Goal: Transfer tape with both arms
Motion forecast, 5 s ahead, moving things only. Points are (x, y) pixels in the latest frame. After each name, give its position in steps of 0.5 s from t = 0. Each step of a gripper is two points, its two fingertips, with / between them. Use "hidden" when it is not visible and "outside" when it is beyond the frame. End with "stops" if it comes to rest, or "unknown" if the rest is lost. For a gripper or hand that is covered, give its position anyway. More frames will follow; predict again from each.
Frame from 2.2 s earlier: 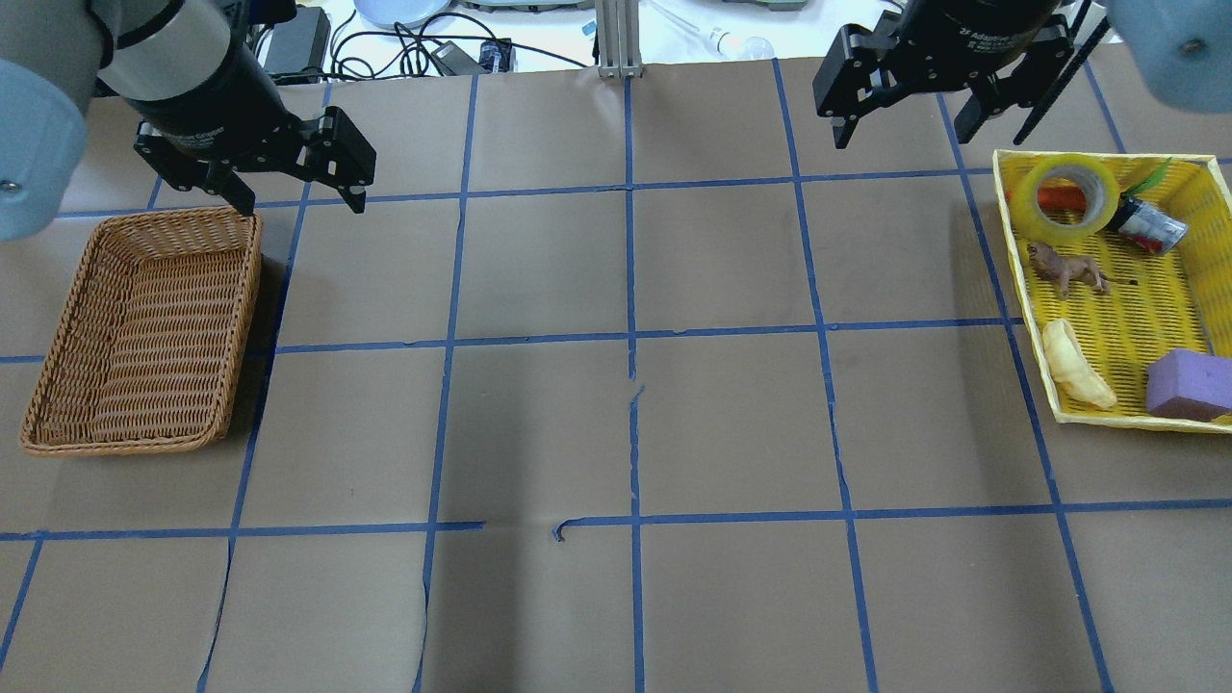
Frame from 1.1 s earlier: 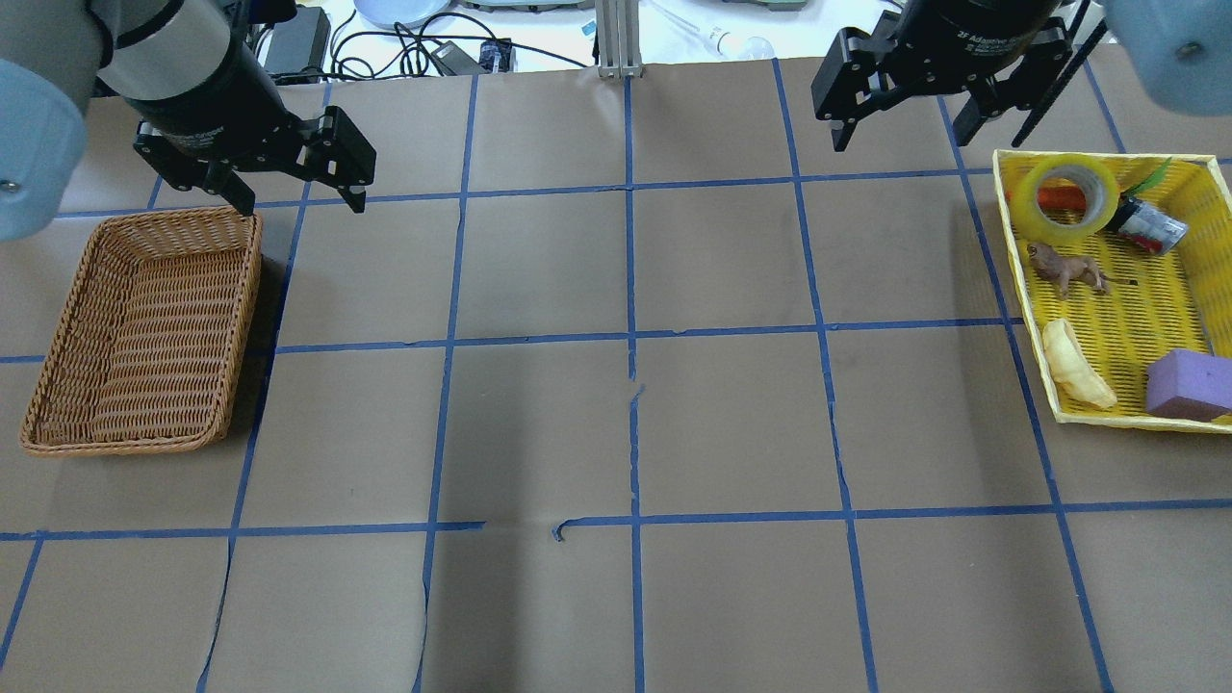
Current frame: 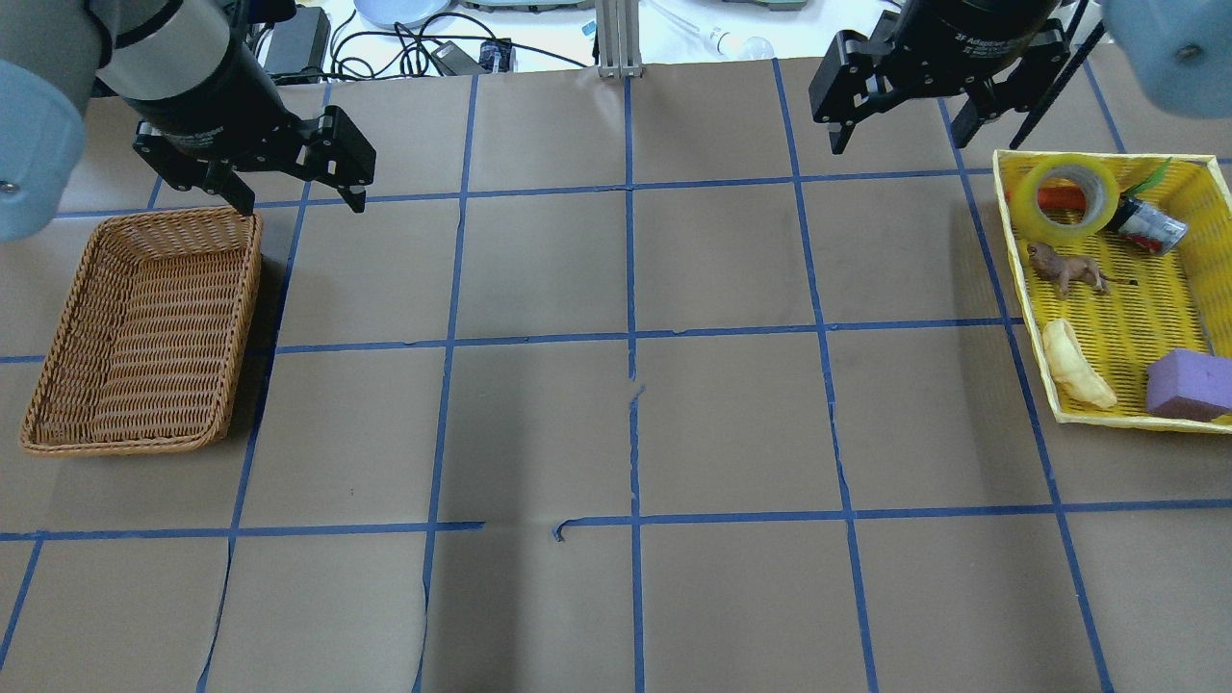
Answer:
yellow tape roll: (1065, 196) (1065, 196) (1065, 196) (1065, 196) (1065, 196) (1065, 196) (1065, 196) (1072, 204) (1084, 206) (1032, 196) (889, 223)
robot's right gripper: (839, 144)/(951, 139) (840, 146)/(952, 140) (871, 175)/(978, 159) (1004, 180)/(1092, 156) (1089, 174)/(1139, 126) (1120, 177)/(1154, 120) (1111, 193)/(1141, 143) (1101, 192)/(1120, 161) (1107, 179)/(1114, 167) (1102, 161)/(1109, 149) (916, 194)/(927, 185)

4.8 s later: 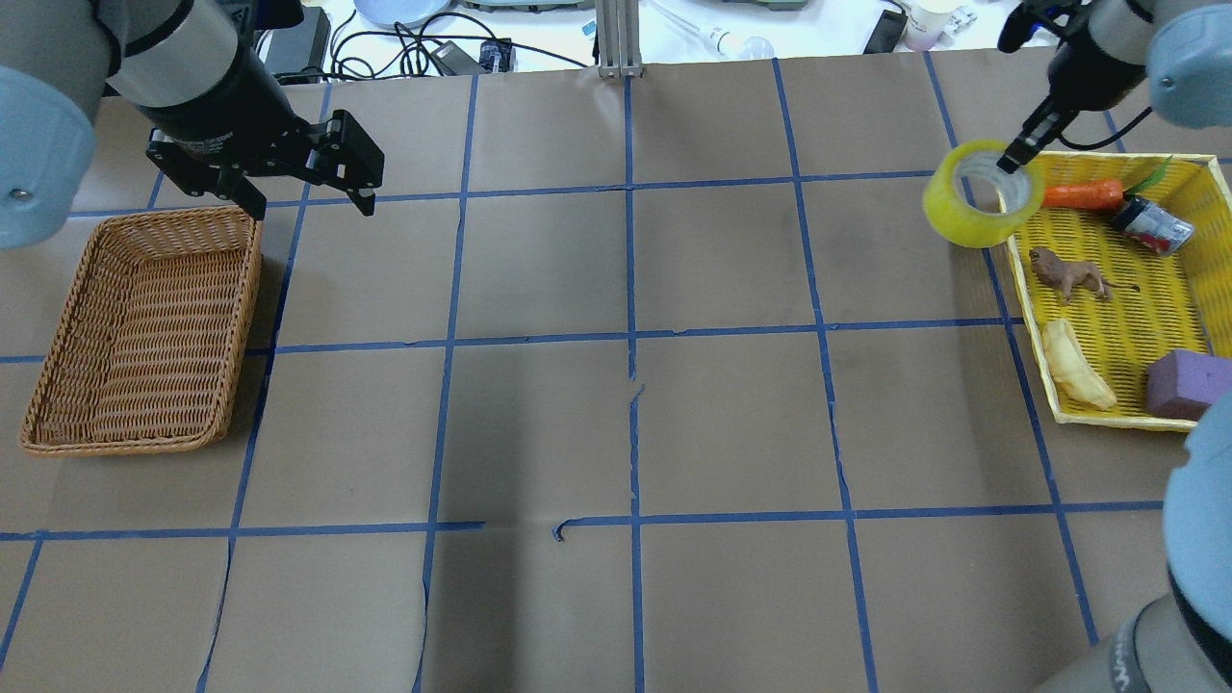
yellow tape roll: (982, 193) (783, 258) (685, 332) (642, 372) (643, 372) (643, 372) (643, 372) (643, 372) (634, 366) (572, 332) (449, 295)
robot's left gripper: (268, 211)/(368, 206) (267, 211)/(367, 206) (267, 210)/(366, 206) (268, 213)/(367, 208) (280, 215)/(376, 209) (410, 238)/(493, 230) (555, 317)/(628, 310) (578, 356)/(645, 350) (591, 370)/(629, 368) (570, 336)/(586, 336) (402, 287)/(420, 288)
robot's right gripper: (1014, 165)/(1024, 154) (810, 237)/(823, 231) (682, 335)/(696, 331) (663, 354)/(703, 346) (691, 271)/(765, 262) (762, 172)/(851, 168) (810, 128)/(910, 127) (819, 147)/(920, 144) stops

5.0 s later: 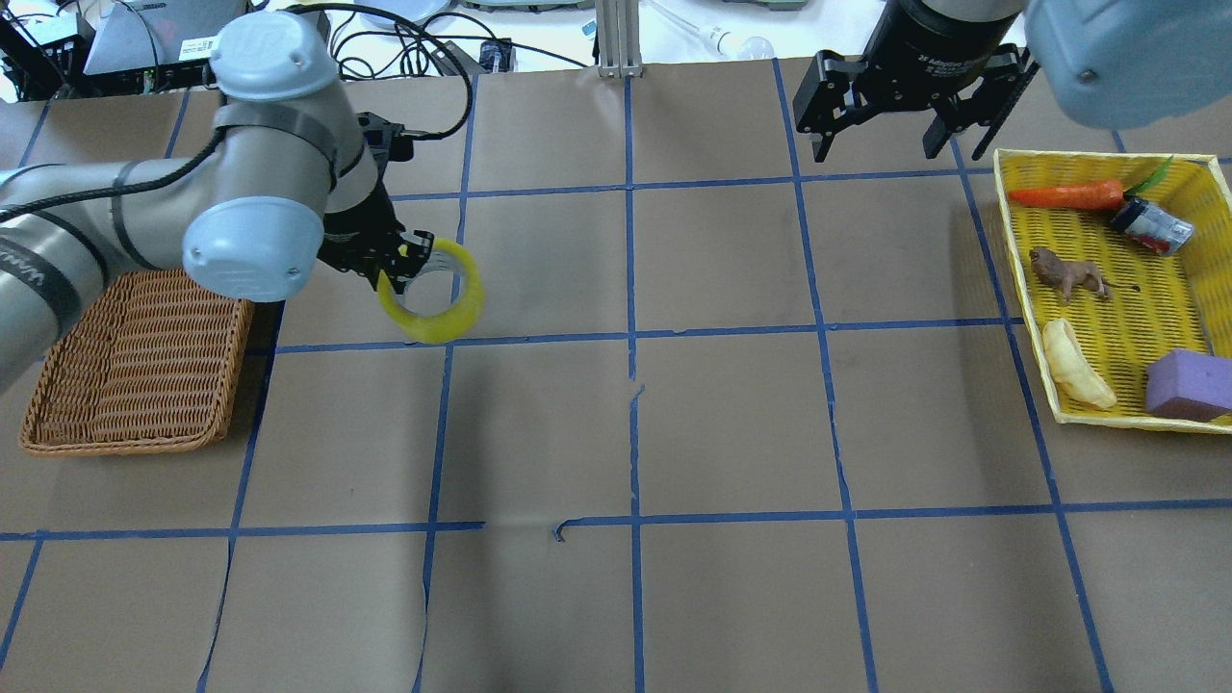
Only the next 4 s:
yellow tape roll: (431, 291) (239, 290) (136, 288) (160, 310) (169, 318) stops
robot's left gripper: (384, 284)/(402, 285) (176, 289)/(193, 290) (93, 276)/(108, 279) (124, 299)/(138, 302) (87, 249)/(135, 261) (174, 134)/(240, 159) (306, 186)/(391, 199) (293, 237)/(390, 238) (264, 236)/(365, 231)

